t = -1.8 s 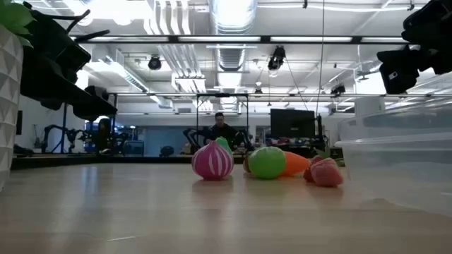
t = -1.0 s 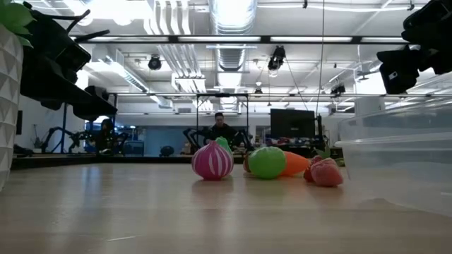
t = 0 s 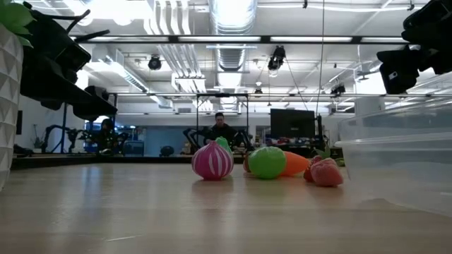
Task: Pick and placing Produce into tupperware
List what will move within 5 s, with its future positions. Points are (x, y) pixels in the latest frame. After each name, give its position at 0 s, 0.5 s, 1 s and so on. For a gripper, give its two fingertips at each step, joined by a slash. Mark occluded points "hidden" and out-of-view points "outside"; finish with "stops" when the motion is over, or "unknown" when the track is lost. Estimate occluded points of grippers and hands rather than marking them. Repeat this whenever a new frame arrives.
robot's right gripper: (400, 40)/(378, 57) (359, 24)/(355, 46) outside/(368, 6) (351, 36)/(360, 43) (397, 97)/(382, 94) (411, 126)/(383, 126) (391, 159)/(368, 152) (400, 178)/(377, 171) (387, 182)/(374, 178) (366, 177)/(366, 177) (373, 73)/(373, 74)

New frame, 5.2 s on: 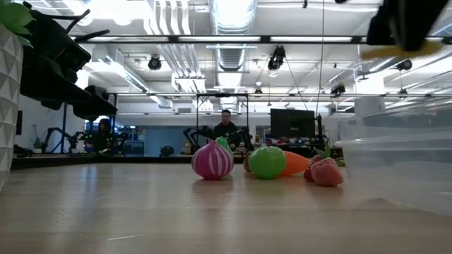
pink toy fruit: (326, 173) (326, 173) (326, 173) (326, 173) (326, 173) (323, 173) (316, 172) stops
robot's right gripper: (411, 57)/(408, 61) (432, 120)/(426, 122) (348, 91)/(348, 99) (320, 112)/(336, 121) (336, 137)/(359, 141) (300, 161)/(333, 166) (285, 143)/(314, 142) (302, 146)/(333, 143) (297, 171)/(328, 167) (303, 183)/(332, 178) (306, 184)/(327, 180)

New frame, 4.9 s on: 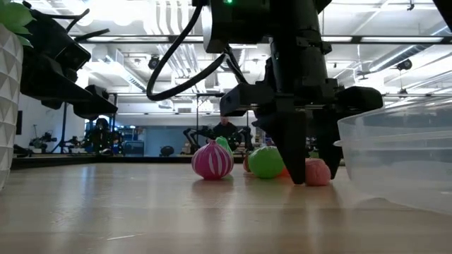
pink toy fruit: (316, 172) (318, 172) (296, 103) (340, 125) (384, 147) (428, 169) (426, 169) stops
robot's right gripper: (304, 184)/(329, 180) (310, 183)/(323, 181) (286, 105)/(301, 108) outside (436, 112)/outside (417, 153)/(444, 147) (364, 74)/(403, 78) (302, 139)/(330, 136) (306, 175)/(328, 168) (306, 176)/(320, 171) (313, 174)/(324, 170)

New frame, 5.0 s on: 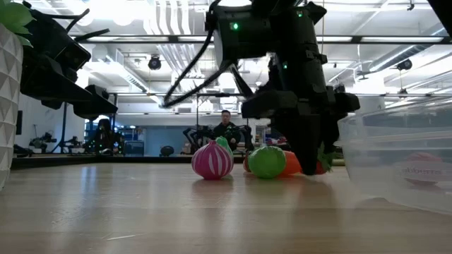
red toy strawberry with leaves: (319, 160) (377, 102) (435, 44) hidden (445, 168) stops
light green rounded toy fruit: (267, 162) (267, 162) (267, 162) (267, 162) (267, 162) (267, 162) (267, 162) (266, 162) (262, 162) (258, 161) (293, 140)
robot's right gripper: (313, 174)/(324, 170) (316, 135)/(327, 135) (449, 49)/outside outside (414, 104)/(431, 105) (291, 96)/(298, 104) (279, 136)/(273, 134) (276, 155)/(270, 151) (267, 166)/(263, 160) (258, 165)/(255, 161) (272, 133)/(269, 133)

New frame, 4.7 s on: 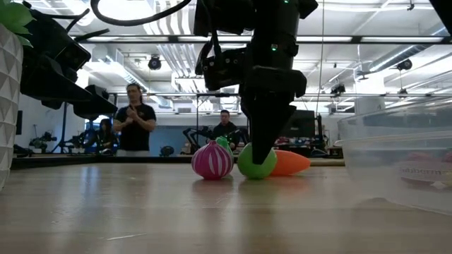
light green rounded toy fruit: (257, 161) (317, 127) (378, 92) (411, 86) (402, 121) (394, 156) (393, 163) stops
purple striped toy onion: (213, 162) (213, 162) (213, 162) (213, 162) (213, 162) (213, 162) (211, 162) (210, 162) (208, 161) (206, 161) (203, 161)
robot's right gripper: (259, 165)/(256, 160) (281, 92)/(276, 98) (405, 22)/(382, 45) (423, 105)/(413, 109) (411, 92)/(393, 102) (257, 103)/(275, 112) (195, 99)/(230, 115) (183, 133)/(221, 139) (193, 151)/(230, 151) (194, 162)/(230, 160) (186, 164)/(220, 163)

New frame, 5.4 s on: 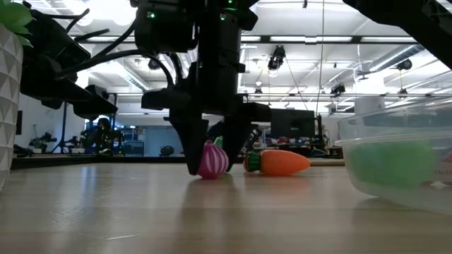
yellow toy produce: hidden hidden hidden hidden (425, 167) (432, 193) stops
purple striped toy onion: (209, 161) (209, 146) (282, 13) hidden hidden hidden hidden hidden hidden hidden hidden
robot's right gripper: (197, 173)/(225, 170) (196, 157)/(224, 157) (275, 13)/(296, 35) outside outside (327, 70)/(335, 79) (294, 118)/(299, 124) (275, 122)/(290, 127) (282, 141)/(285, 141) (286, 153)/(286, 154) (277, 166)/(279, 165)

